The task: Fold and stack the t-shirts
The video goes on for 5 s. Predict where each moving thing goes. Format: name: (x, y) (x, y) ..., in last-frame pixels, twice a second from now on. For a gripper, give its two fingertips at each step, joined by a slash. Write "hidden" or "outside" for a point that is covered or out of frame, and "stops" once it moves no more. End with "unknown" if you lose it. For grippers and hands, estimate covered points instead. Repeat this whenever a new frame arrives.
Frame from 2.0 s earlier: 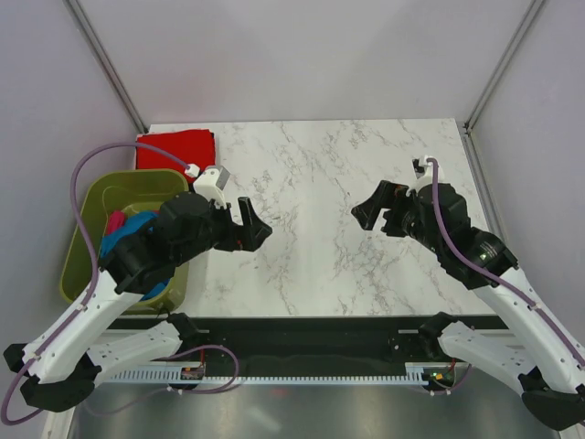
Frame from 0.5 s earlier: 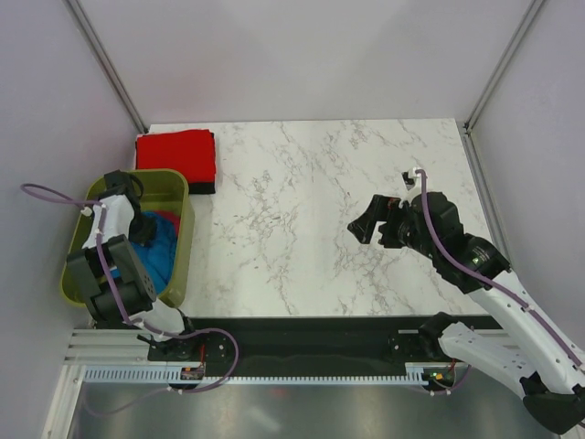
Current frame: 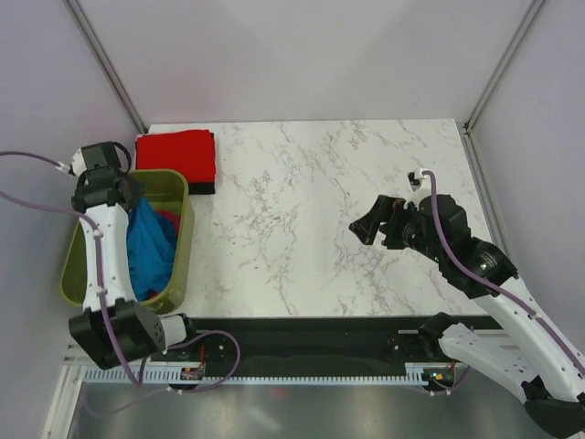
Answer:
blue t-shirt: (146, 249) (194, 132) (310, 238) (326, 283) (328, 280) (337, 259) (348, 215) (347, 240) (341, 237) (335, 232) (332, 230)
robot's left gripper: (137, 196)/(137, 196) (177, 83)/(177, 83) (271, 212)/(278, 208) (270, 267)/(285, 267) (277, 290)/(288, 290) (290, 235)/(290, 235) (266, 212)/(266, 212) (269, 204)/(269, 204) (277, 197)/(277, 197) (285, 235)/(285, 235) (277, 240)/(290, 241)
robot's right gripper: (351, 225)/(378, 227) (355, 227)/(381, 229) (354, 231)/(380, 238) (357, 247)/(382, 255) (362, 261)/(383, 269) (389, 222)/(389, 222) (444, 185)/(444, 185) (440, 198)/(440, 198) (421, 159)/(421, 159) (418, 170)/(423, 172) (406, 220)/(417, 225)

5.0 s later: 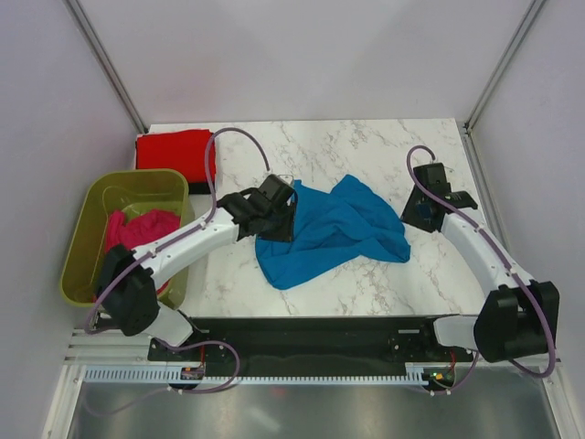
blue t-shirt: (332, 230) (332, 230) (334, 228) (341, 225) (339, 226) (339, 226) (339, 226) (339, 226) (339, 226) (380, 153) (349, 175)
robot's left gripper: (279, 237)/(292, 239) (277, 251)/(289, 252) (264, 265)/(275, 266) (258, 260)/(270, 261) (258, 257)/(270, 258) (256, 259)/(268, 260) (254, 247)/(268, 247) (262, 229)/(274, 227) (268, 225)/(268, 225) (260, 119)/(260, 119) (249, 219)/(249, 219)
robot's right gripper: (405, 220)/(417, 225) (396, 241)/(408, 246) (409, 218)/(409, 218) (401, 160)/(409, 163) (421, 227)/(432, 232) (415, 243)/(424, 248) (425, 246)/(425, 246) (430, 241)/(430, 241) (426, 245)/(426, 245) (507, 112)/(507, 112) (457, 196)/(457, 196)

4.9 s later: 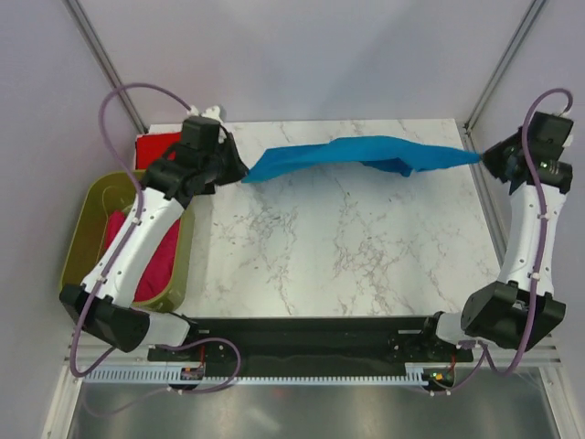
blue t-shirt: (357, 155) (332, 220) (331, 221) (334, 218) (338, 211) (335, 214) (335, 214) (335, 214) (335, 214) (333, 203) (353, 164)
robot's left gripper: (248, 171)/(248, 171) (237, 268)/(245, 266) (238, 285)/(246, 281) (238, 282)/(245, 280) (247, 228)/(254, 226) (232, 258)/(239, 256) (236, 256)/(244, 253) (234, 254)/(241, 251) (236, 260)/(242, 257) (239, 239)/(239, 239) (194, 128)/(194, 128)
robot's right gripper: (483, 156)/(483, 156) (436, 246)/(436, 246) (431, 251)/(431, 251) (429, 249)/(429, 249) (419, 248)/(419, 248) (417, 247)/(417, 247) (416, 246)/(416, 246) (416, 247)/(416, 247) (416, 247)/(416, 247) (429, 221)/(429, 221) (507, 110)/(507, 110)

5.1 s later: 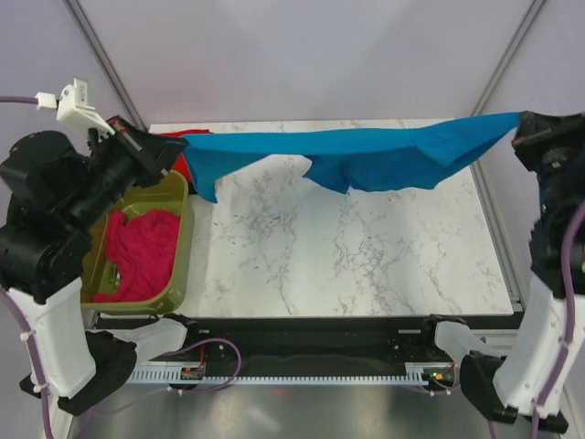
blue t-shirt: (358, 155) (387, 246) (361, 219) (376, 109) (354, 159) (341, 221) (338, 221) (337, 214) (336, 210) stops
robot's left gripper: (187, 137)/(187, 137) (209, 162)/(209, 162) (261, 118)/(261, 118) (247, 101)/(247, 101) (240, 226)/(240, 226) (242, 266)/(242, 266) (237, 265)/(237, 265) (235, 251)/(235, 251) (231, 245)/(231, 245) (231, 240)/(231, 240) (231, 236)/(231, 236)
robot's right gripper: (528, 112)/(528, 112) (550, 130)/(550, 130) (477, 83)/(477, 83) (511, 44)/(511, 44) (464, 214)/(464, 214) (462, 250)/(462, 250) (449, 244)/(449, 244) (442, 213)/(442, 213) (442, 199)/(442, 199) (434, 190)/(434, 190) (432, 186)/(432, 186)

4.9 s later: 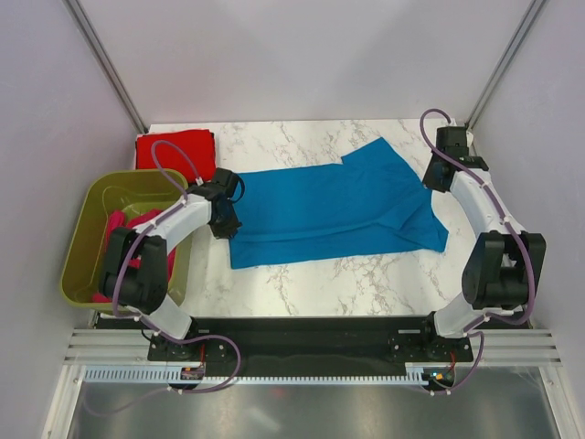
robot's left gripper: (231, 236)/(231, 236) (230, 238)/(230, 238) (231, 236)/(232, 235) (230, 228)/(233, 227) (236, 236)/(239, 235) (235, 239)/(238, 238) (244, 236)/(248, 235) (259, 254)/(262, 253) stops
robot's right gripper: (433, 186)/(433, 186) (432, 185)/(432, 185) (429, 184)/(429, 184) (423, 184)/(423, 184) (420, 183)/(420, 183) (406, 176)/(406, 176) (401, 172)/(409, 172) (444, 205)/(451, 209) (438, 229)/(444, 233) (443, 232)/(443, 232) (421, 210)/(429, 215)

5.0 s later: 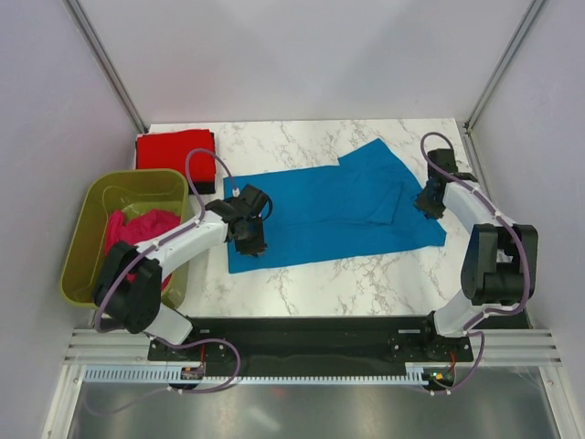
blue t-shirt: (333, 210) (333, 210) (333, 210) (333, 210) (333, 210) (333, 210) (333, 211) (336, 212) (338, 220) (338, 223) (342, 223)
robot's left gripper: (258, 254)/(262, 254) (254, 242)/(261, 242) (248, 247)/(255, 248) (248, 248)/(255, 248) (248, 248)/(255, 248) (261, 252)/(270, 252) (257, 264)/(266, 263) (255, 266)/(264, 264) (254, 279)/(263, 278) (265, 238)/(274, 237) (265, 247)/(274, 246)
robot's right gripper: (421, 210)/(428, 215) (392, 211)/(400, 218) (389, 215)/(390, 216) (376, 200)/(376, 200) (357, 194)/(357, 194) (385, 196)/(394, 199) (425, 225)/(431, 228) (436, 229)/(441, 232) (457, 240)/(464, 243) (427, 210)/(434, 213) (422, 223)/(427, 225)

